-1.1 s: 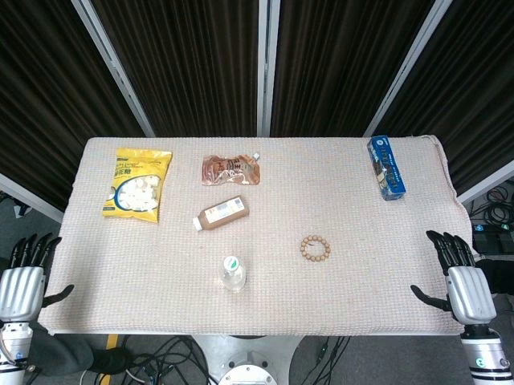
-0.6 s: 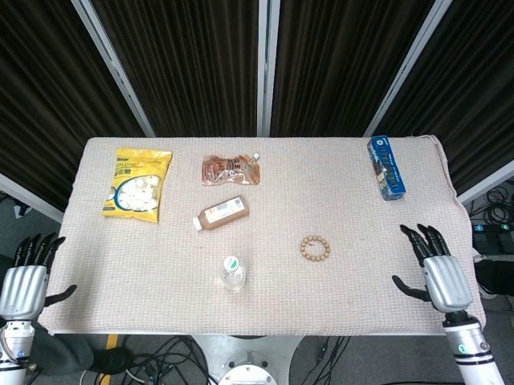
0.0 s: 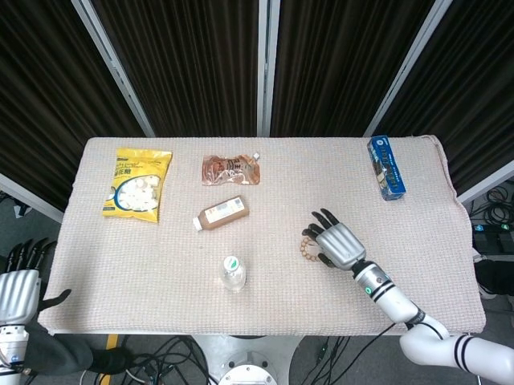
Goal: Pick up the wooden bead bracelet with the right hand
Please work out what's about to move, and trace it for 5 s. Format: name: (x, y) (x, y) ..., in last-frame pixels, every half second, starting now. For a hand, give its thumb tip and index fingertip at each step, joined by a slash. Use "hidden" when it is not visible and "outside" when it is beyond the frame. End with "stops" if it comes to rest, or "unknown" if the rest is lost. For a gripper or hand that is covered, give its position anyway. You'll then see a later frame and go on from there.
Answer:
wooden bead bracelet: (316, 249) (316, 249) (316, 249) (318, 248) (330, 239) (347, 245) (337, 256) (329, 254) (324, 246) (320, 241) (319, 238)
left robot hand: (70, 290)/(56, 241) (69, 291)/(55, 243) (69, 291)/(55, 243) (70, 291)/(56, 244) (75, 289)/(63, 240) (80, 287)/(70, 238) (80, 286)/(71, 237) (81, 286)/(73, 237) stops
right robot hand: (319, 255)/(303, 233) (312, 252)/(298, 234) (306, 251)/(295, 237) (313, 246)/(306, 239) (337, 234)/(334, 228) (354, 234)/(351, 229) (339, 253)/(334, 249) (327, 257)/(322, 253) (320, 252)/(316, 246) (349, 226)/(311, 243) (315, 252)/(304, 229)

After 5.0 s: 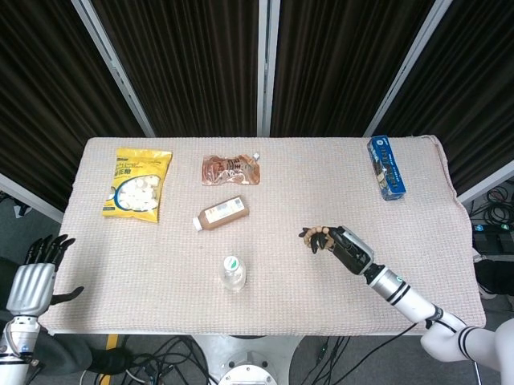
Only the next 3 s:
wooden bead bracelet: (319, 238) (322, 237) (324, 239) (321, 235) (319, 224) (324, 218) (318, 217)
right robot hand: (315, 252)/(304, 229) (318, 252)/(308, 226) (320, 255)/(310, 226) (317, 249)/(314, 229) (313, 238)/(313, 223) (325, 235)/(314, 225) (328, 245)/(321, 215)

